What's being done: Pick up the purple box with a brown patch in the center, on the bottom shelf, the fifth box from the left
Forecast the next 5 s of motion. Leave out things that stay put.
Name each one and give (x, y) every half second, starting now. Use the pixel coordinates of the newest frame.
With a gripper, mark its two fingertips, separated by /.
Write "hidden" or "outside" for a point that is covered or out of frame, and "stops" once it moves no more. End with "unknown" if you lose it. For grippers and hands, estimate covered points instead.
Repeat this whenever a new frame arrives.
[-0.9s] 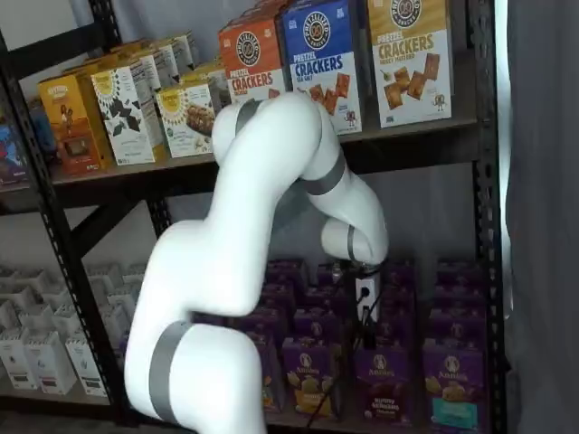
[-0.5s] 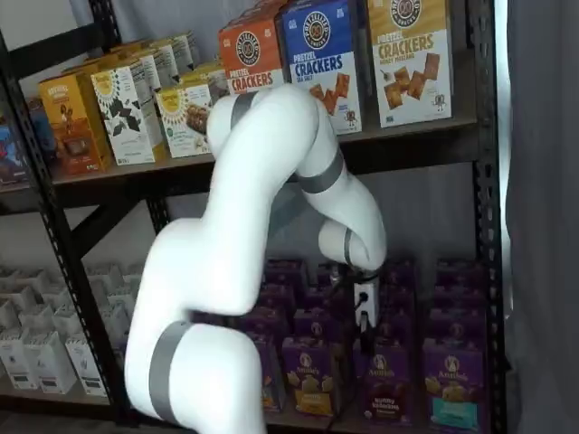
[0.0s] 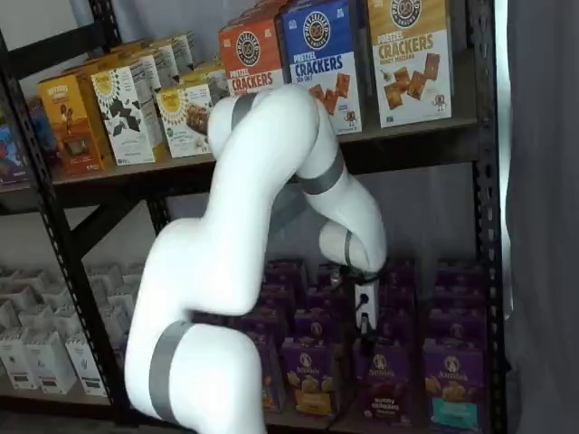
gripper: (366, 352)/(370, 323) (372, 353)/(376, 324) (377, 359)/(380, 330) (378, 360)/(381, 332) (382, 365)/(384, 336) (383, 367)/(385, 339) (381, 368)/(384, 345) (381, 366)/(383, 350) (382, 365)/(383, 354) (381, 365)/(382, 355) (372, 367)/(373, 357)

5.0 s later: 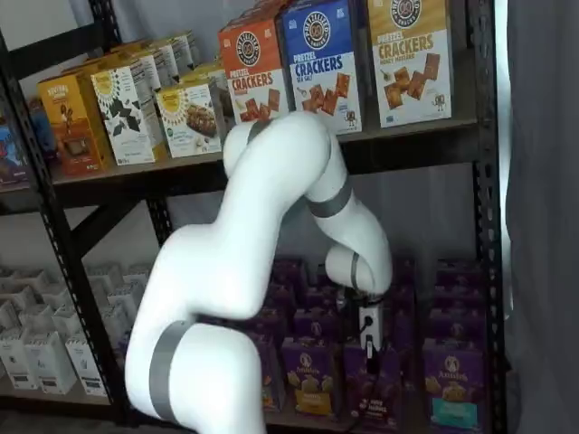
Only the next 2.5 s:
purple box with brown patch: (374, 386) (367, 385) (363, 382) (347, 382) (330, 381) (319, 380)
gripper: (372, 367)/(373, 357) (367, 369)/(368, 358) (361, 366)/(363, 355) (348, 365)/(350, 354) (329, 363)/(332, 352) (311, 355)/(315, 344)

